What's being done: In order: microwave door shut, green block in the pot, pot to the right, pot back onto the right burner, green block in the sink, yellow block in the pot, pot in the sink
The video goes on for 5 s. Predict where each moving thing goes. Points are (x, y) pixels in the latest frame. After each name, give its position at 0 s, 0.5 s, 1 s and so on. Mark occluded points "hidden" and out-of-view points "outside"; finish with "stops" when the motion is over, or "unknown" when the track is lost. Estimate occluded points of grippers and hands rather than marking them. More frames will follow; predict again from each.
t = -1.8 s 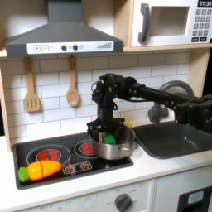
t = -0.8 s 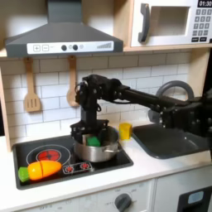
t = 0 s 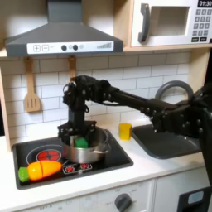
silver metal pot: (85, 145) (79, 145) (76, 146) (75, 146) (75, 146) (75, 146) stops
green block: (81, 145) (75, 146) (72, 147) (71, 147) (70, 148) (78, 147) (85, 139) (96, 130) (118, 118) (147, 123) (158, 127)
gripper: (76, 145) (71, 146) (67, 148) (67, 148) (67, 150) (75, 149) (83, 137) (93, 126) (115, 117) (145, 120) (160, 122)

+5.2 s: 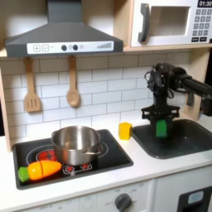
green block: (161, 129) (160, 135) (155, 148) stops
gripper: (160, 126) (159, 131) (158, 133) (157, 132) (144, 121) (135, 117) (128, 119) (125, 125) (123, 132) stops

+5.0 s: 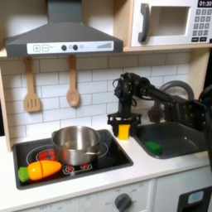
yellow block: (124, 131) (123, 127) (119, 120) (104, 122) (90, 127) (80, 132) (77, 136) (75, 143) stops
gripper: (123, 133) (123, 128) (117, 121) (102, 121) (86, 126) (78, 132) (74, 136) (78, 137) (89, 124) (103, 126) (102, 130)

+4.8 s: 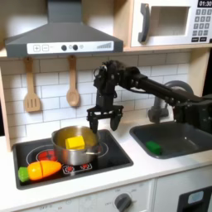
silver metal pot: (77, 146) (77, 146) (78, 145) (84, 143) (100, 136) (116, 132) (133, 131) (150, 129) (161, 131) (166, 133) (173, 136)
yellow block: (75, 143) (75, 143) (77, 143) (82, 141) (98, 134) (116, 129) (134, 128) (150, 127) (158, 129) (161, 132) (168, 135)
gripper: (103, 128) (101, 139) (101, 143) (104, 140) (118, 133) (134, 131) (155, 130) (170, 131) (185, 131) (186, 131) (193, 136)

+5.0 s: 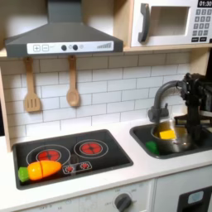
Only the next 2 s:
yellow block: (168, 135) (172, 140) (173, 141) stops
gripper: (193, 136) (191, 137) (180, 134) (165, 130) (144, 127)

